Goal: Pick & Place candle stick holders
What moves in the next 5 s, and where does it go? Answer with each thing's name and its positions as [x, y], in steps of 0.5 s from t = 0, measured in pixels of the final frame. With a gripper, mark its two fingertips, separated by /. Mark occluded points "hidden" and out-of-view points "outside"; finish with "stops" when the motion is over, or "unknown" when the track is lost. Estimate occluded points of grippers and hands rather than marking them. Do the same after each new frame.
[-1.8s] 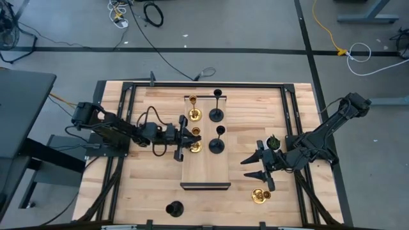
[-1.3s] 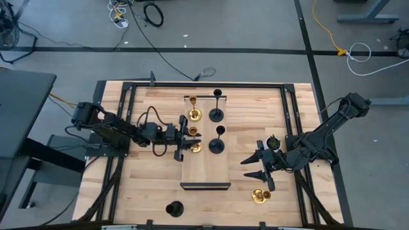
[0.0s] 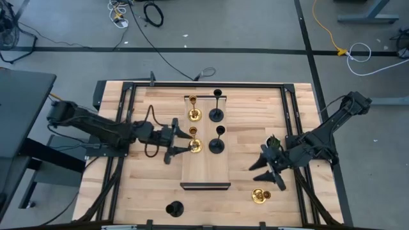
short gold candlestick holder: [261, 195] [261, 195] [261, 195] [261, 195] [261, 195] [259, 195] [259, 195] [258, 195] [257, 194] [254, 193] [238, 188]
robot's left gripper: [194, 139]/[192, 149] [186, 147]/[183, 157] [186, 148]/[183, 158] [186, 148]/[183, 158] [186, 148]/[183, 158] [186, 148]/[183, 158] [186, 148]/[183, 158] [186, 148]/[183, 158] [186, 148]/[183, 158] [185, 151]/[182, 161] [182, 160]/[177, 170]
robot's right gripper: [252, 179]/[249, 170] [267, 195]/[267, 189] [281, 202]/[281, 196] [277, 199]/[276, 194] [269, 199]/[270, 194] [263, 200]/[263, 195] [261, 199]/[261, 193] [258, 196]/[258, 192] [256, 191]/[256, 190] [255, 189]/[255, 189] [245, 185]/[245, 185]

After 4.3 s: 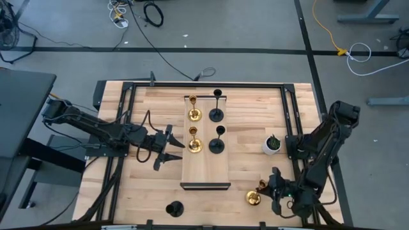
short gold candlestick holder: [256, 194] [246, 190] [228, 185] [209, 181] [194, 176] [189, 174] [189, 174] [189, 173] [189, 173] stops
robot's left gripper: [186, 148]/[183, 158] [184, 156]/[179, 166] [182, 159]/[176, 170] [185, 158]/[180, 168] [187, 162]/[181, 172] [195, 167]/[190, 177] [195, 170]/[193, 175] [194, 173]/[193, 173] [194, 173]/[193, 173] [194, 172]/[193, 173] [194, 169]/[194, 169]
robot's right gripper: [256, 190]/[256, 190] [250, 189]/[250, 189] [229, 183]/[229, 183] [209, 179]/[209, 179] [192, 174]/[192, 174] [187, 171]/[187, 171] [188, 171]/[188, 171] [188, 171]/[188, 170] [190, 178]/[189, 170] [205, 174]/[204, 166] [218, 178]/[218, 170]

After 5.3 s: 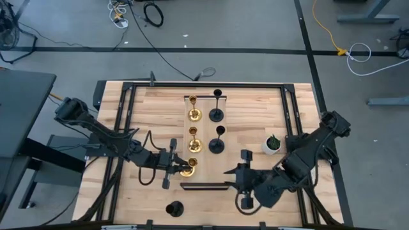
robot's left gripper: [193, 167]/[193, 167] [184, 164]/[184, 164] [194, 169]/[194, 169] [198, 167]/[198, 167] [198, 169]/[198, 170] [198, 168]/[197, 171] [197, 169]/[196, 173] [192, 164]/[190, 174] [173, 173]/[170, 183] [166, 189]/[161, 198] [171, 205]/[166, 213]

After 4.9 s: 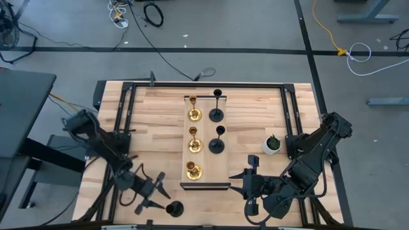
short black candlestick holder: [174, 209] [174, 209] [174, 209] [174, 209] [175, 210] [177, 213] [189, 212] [200, 202] [211, 186] [214, 180] [215, 176]
robot's left gripper: [171, 200]/[165, 209] [174, 202]/[170, 211] [177, 206]/[173, 215] [178, 207]/[175, 213] [176, 210]/[176, 211] [177, 213]/[177, 213] [190, 214]/[190, 214] [203, 203]/[203, 203] [215, 184]/[215, 185] [217, 180]/[217, 180] [218, 179]/[218, 180]
robot's right gripper: [229, 186]/[230, 178] [229, 187]/[229, 179] [229, 187]/[229, 178] [229, 187]/[229, 178] [229, 187]/[229, 178] [229, 187]/[229, 178] [229, 187]/[229, 178] [228, 188]/[229, 179] [223, 188]/[223, 179] [214, 182]/[214, 173] [208, 177]/[208, 172]

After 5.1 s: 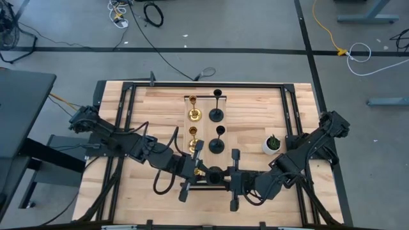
short black candlestick holder: [215, 176] [222, 173] [229, 169] [234, 165] [224, 164] [220, 167] [219, 167] [220, 168] [219, 170] stops
robot's left gripper: [218, 179]/[218, 180] [218, 179]/[217, 181] [203, 176]/[201, 180] [197, 178]/[196, 182] [188, 177]/[187, 181] [184, 175]/[183, 179] stops
robot's right gripper: [208, 176]/[208, 174] [208, 174]/[208, 174] [222, 165]/[222, 165] [228, 163]/[228, 163] [219, 162]/[219, 162] [215, 167]/[215, 167] [215, 167]/[215, 167] [215, 168]/[215, 167] [215, 169]/[215, 166] [215, 172]/[215, 169] [215, 174]/[215, 165]

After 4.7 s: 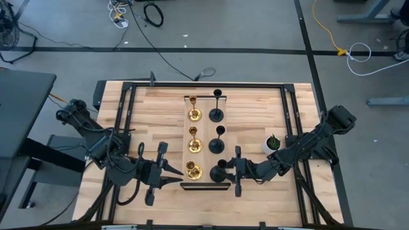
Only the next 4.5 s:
robot's left gripper: [184, 175]/[183, 179] [184, 175]/[183, 179] [184, 170]/[184, 174] [171, 146]/[171, 150] [161, 123]/[161, 126] [161, 122]/[161, 125] [162, 127]/[163, 129] [162, 125]/[162, 127] [159, 123]/[160, 125] [159, 122]/[159, 124]
robot's right gripper: [215, 172]/[215, 167] [215, 174]/[215, 166] [226, 171]/[227, 163] [244, 155]/[244, 147] [255, 133]/[256, 125] [253, 127]/[255, 121] [253, 124]/[254, 119] [252, 125]/[254, 119] [261, 119]/[262, 114] [267, 115]/[268, 110]

